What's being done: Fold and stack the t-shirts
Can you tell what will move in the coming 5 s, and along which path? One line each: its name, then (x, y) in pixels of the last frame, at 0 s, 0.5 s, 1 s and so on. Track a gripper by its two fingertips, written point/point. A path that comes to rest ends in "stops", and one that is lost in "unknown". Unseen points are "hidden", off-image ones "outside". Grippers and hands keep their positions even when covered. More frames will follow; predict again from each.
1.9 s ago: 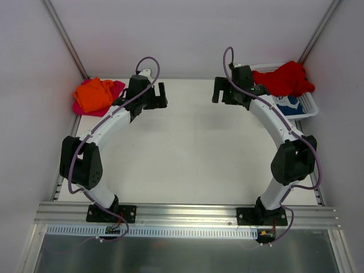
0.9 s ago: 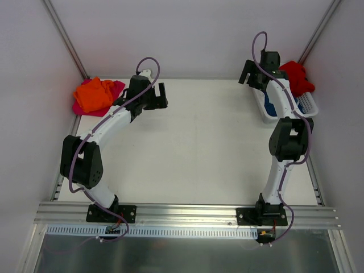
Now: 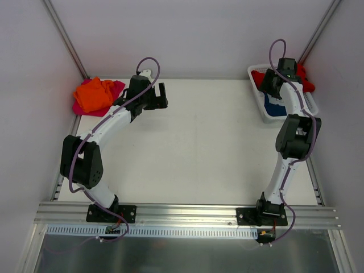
white t-shirt: (278, 100) (278, 100) (278, 100) (267, 89) (259, 92) (258, 100) (257, 68) (279, 113) (249, 111) (202, 118) (185, 131)
robot's right gripper: (261, 91)/(272, 96) (262, 96)/(263, 96) (262, 95)/(262, 95) (264, 64)/(264, 64) (282, 52)/(282, 52) (280, 51)/(280, 51) (274, 11)/(274, 11) (345, 34)/(345, 34) (266, 20)/(266, 20) (188, 90)/(191, 89) (188, 89)/(198, 86)

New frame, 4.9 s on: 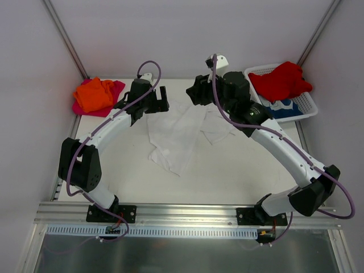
white t-shirt: (185, 131) (185, 131) (185, 131) (185, 131) (185, 131) (167, 125) (135, 109) (99, 100) (73, 115) (126, 125) (162, 130)
robot's left gripper: (150, 107)/(168, 105) (149, 119)/(167, 117) (144, 138)/(161, 133) (154, 135)/(164, 132) (159, 135)/(160, 135) (134, 93)/(135, 93) (121, 60)/(122, 59) (40, 28)/(41, 27) (59, 28)/(60, 28) (155, 82)/(156, 82) (205, 126)/(221, 128)
robot's right gripper: (187, 90)/(196, 86) (190, 104)/(199, 102) (194, 112)/(202, 111) (202, 103)/(211, 102) (227, 92)/(236, 91) (226, 97)/(234, 96) (226, 99)/(235, 99) (228, 99)/(236, 98) (228, 99)/(235, 99) (231, 99)/(238, 99) (231, 99)/(239, 98)

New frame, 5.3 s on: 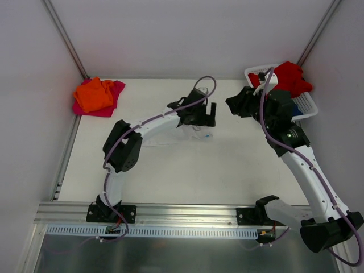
white t-shirt: (169, 129) (169, 129) (169, 129) (169, 129) (169, 129) (169, 129) (169, 129) (169, 131) (171, 136) (173, 140) (173, 140)
robot's left gripper: (196, 122)/(214, 123) (151, 111)/(170, 108) (139, 125)/(157, 120) (135, 126)/(153, 121) (134, 127)/(152, 122) (138, 125)/(156, 120) (141, 122)/(158, 118) (140, 122)/(157, 117) (139, 120)/(156, 116) (141, 118)/(157, 113) (141, 118)/(157, 113)
robot's right gripper: (227, 99)/(234, 99) (204, 113)/(209, 113) (185, 119)/(189, 119) (178, 129)/(186, 128) (183, 125)/(189, 125) (189, 139)/(196, 138) (191, 140)/(198, 139) (187, 140)/(194, 140) (204, 164)/(212, 163) (206, 165)/(214, 164) (197, 145)/(205, 143)

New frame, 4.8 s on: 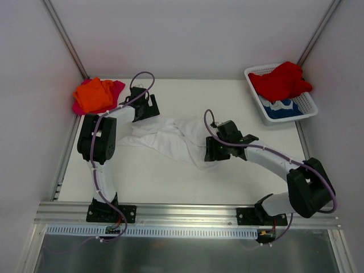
white t-shirt: (173, 140) (173, 140) (173, 140) (174, 144) (175, 152) (178, 158) (183, 162) stops
robot's left gripper: (141, 118)/(157, 113) (141, 118)/(157, 113) (141, 118)/(157, 113) (141, 118)/(157, 113) (141, 118)/(157, 113) (141, 117)/(157, 112) (141, 117)/(157, 112) (139, 113)/(156, 108) (135, 125)/(152, 121) (131, 129)/(149, 124) (131, 129)/(147, 125)
robot's right gripper: (205, 160)/(213, 159) (184, 143)/(192, 140) (169, 145)/(176, 141) (175, 158)/(182, 154) (171, 170)/(179, 166) (190, 191)/(197, 187) (209, 196)/(218, 192) (199, 173)/(209, 168) (201, 160)/(211, 156) stops

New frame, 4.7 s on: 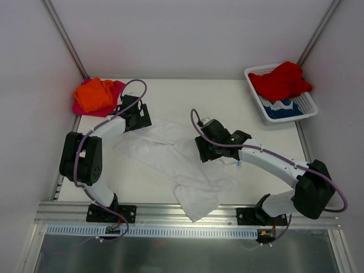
robot's left gripper: (130, 128)/(147, 123) (131, 130)/(146, 126) (135, 127)/(138, 126) stops
robot's right gripper: (201, 158)/(211, 154) (201, 157)/(211, 154) (201, 157)/(210, 153) (205, 157)/(215, 154) (203, 161)/(212, 158) (198, 164)/(206, 161) (188, 152)/(196, 149) (187, 155)/(195, 152) (189, 162)/(196, 159) (192, 160)/(193, 160) (193, 157)/(193, 157)

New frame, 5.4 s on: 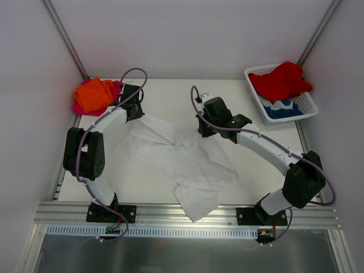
white t-shirt: (182, 160) (179, 152) (178, 147) (177, 144) (176, 141) (171, 140) stops
robot's left gripper: (137, 115)/(137, 115) (132, 99)/(133, 99) (126, 99)/(126, 99) (128, 97)/(128, 96) (130, 93)/(130, 93) (126, 92)/(126, 92) (119, 96)/(135, 88) (113, 102)/(130, 94) (118, 129)/(136, 122) (120, 139)/(138, 132) (121, 140)/(139, 133)
robot's right gripper: (200, 131)/(200, 131) (226, 112)/(226, 112) (238, 109)/(238, 109) (236, 105)/(236, 105) (235, 104)/(235, 104) (240, 98)/(240, 98) (237, 101)/(241, 102) (224, 101)/(228, 101) (212, 127)/(216, 126) (201, 143)/(205, 142) (199, 156)/(203, 155)

